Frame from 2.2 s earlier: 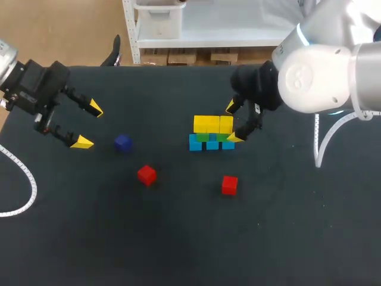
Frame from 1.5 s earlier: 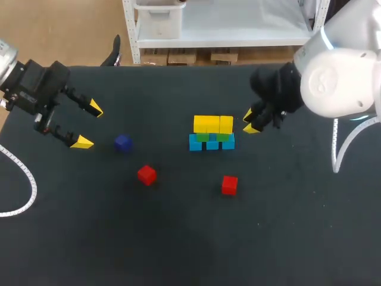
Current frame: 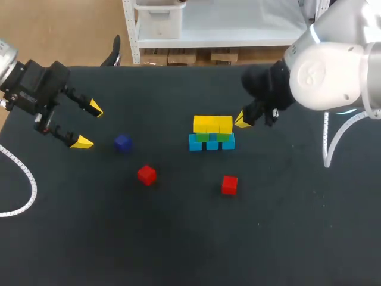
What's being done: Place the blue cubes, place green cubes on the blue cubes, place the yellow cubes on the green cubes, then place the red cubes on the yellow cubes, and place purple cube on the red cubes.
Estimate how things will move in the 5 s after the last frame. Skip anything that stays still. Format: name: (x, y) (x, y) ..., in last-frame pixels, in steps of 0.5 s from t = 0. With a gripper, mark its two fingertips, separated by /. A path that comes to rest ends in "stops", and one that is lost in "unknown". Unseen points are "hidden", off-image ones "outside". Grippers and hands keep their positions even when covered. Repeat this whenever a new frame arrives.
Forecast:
red cube: (229, 185) (229, 185) (229, 185) (229, 185) (229, 185) (233, 173) (239, 158) (246, 117) (230, 115) (225, 115) (224, 114)
robot's right gripper: (238, 125)/(238, 125) (261, 132)/(261, 119) (270, 155)/(271, 127) (245, 196)/(247, 165) (231, 198)/(237, 168) (232, 189)/(235, 177) (239, 173)/(240, 162) (250, 124)/(250, 113) (232, 120)/(232, 110) (227, 118)/(227, 109) (225, 119)/(226, 110)

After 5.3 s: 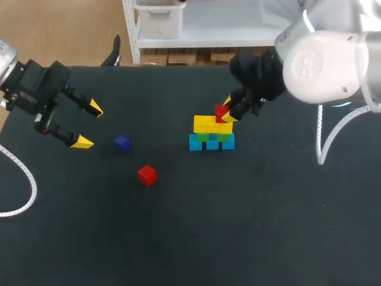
robot's right gripper: (225, 119)/(225, 110) (224, 120)/(224, 110) (223, 120)/(224, 111) (223, 120)/(223, 111) (223, 119)/(223, 110) (223, 122)/(224, 108) (222, 128)/(224, 102) (223, 134)/(224, 108) stops

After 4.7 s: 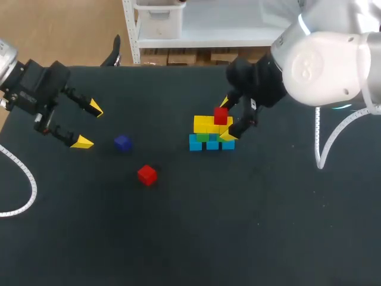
robot's left gripper: (100, 115)/(91, 144) (100, 115)/(91, 144) (100, 115)/(91, 144) (100, 115)/(91, 144) (100, 115)/(91, 144) (107, 120)/(94, 150) (148, 140)/(128, 168) (158, 154)/(136, 180) (154, 162)/(131, 187) (153, 164)/(134, 184) (151, 168)/(143, 177)
robot's right gripper: (224, 138)/(223, 111) (223, 137)/(223, 110) (247, 122)/(249, 95) (281, 128)/(282, 99) (310, 133)/(310, 104) (318, 135)/(316, 106) stops

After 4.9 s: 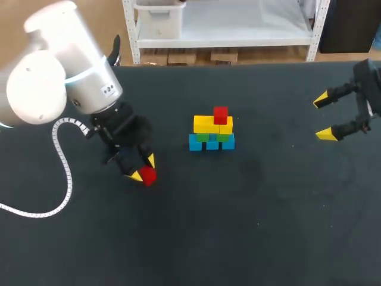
red cube: (147, 175) (149, 161) (140, 122) (156, 111) (175, 109) (194, 107) (203, 108) (208, 110) (208, 112) stops
robot's left gripper: (152, 167)/(141, 179) (152, 156)/(145, 165) (138, 116)/(136, 125) (154, 105)/(153, 115) (181, 99)/(180, 108) (194, 99)/(193, 108) (201, 103)/(200, 112) (206, 106)/(205, 115) stops

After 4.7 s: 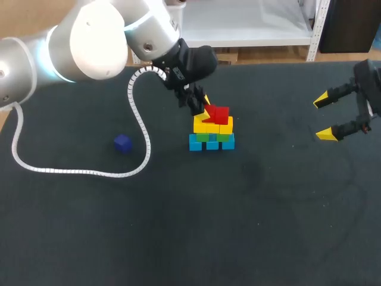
purple cube: (123, 144) (123, 144) (123, 144) (123, 144) (123, 144) (123, 144) (123, 144) (123, 144) (123, 144) (125, 140) (128, 133)
robot's left gripper: (207, 108)/(206, 117) (207, 108)/(207, 118) (208, 107)/(207, 119) (209, 106)/(208, 117) (210, 105)/(209, 118) (184, 88)/(186, 113) (136, 108)/(134, 135) (122, 120)/(104, 147) (133, 128)/(110, 151) (131, 131)/(113, 147) (128, 131)/(121, 138)

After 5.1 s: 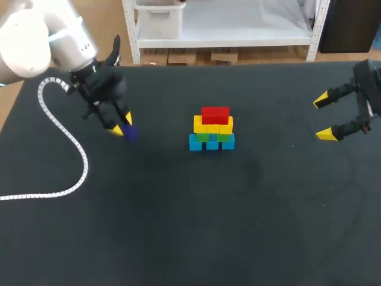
purple cube: (129, 132) (152, 92) (188, 94) (209, 94) (213, 103) (218, 105) stops
robot's left gripper: (130, 125)/(123, 133) (150, 85)/(146, 94) (185, 86)/(182, 96) (203, 88)/(202, 97) (207, 98)/(207, 107) (211, 100)/(212, 109) (210, 101)/(211, 109) (210, 100)/(211, 109) (210, 101)/(211, 109) (209, 101)/(211, 109) (209, 97)/(211, 112)

